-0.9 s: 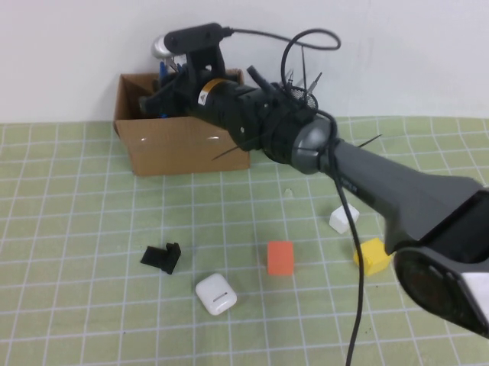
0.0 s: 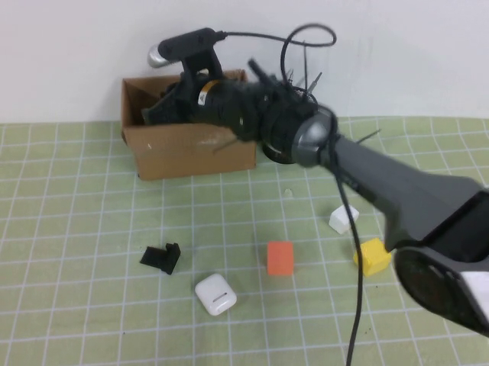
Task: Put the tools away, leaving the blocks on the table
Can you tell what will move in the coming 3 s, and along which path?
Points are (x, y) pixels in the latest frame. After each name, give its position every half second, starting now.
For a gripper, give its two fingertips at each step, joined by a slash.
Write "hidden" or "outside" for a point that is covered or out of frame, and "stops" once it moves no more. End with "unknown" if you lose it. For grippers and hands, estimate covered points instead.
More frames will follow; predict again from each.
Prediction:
robot's right gripper: (165, 96)/(168, 95) (201, 48)/(204, 47) (289, 13)/(289, 13) (431, 114)/(431, 114) outside outside outside

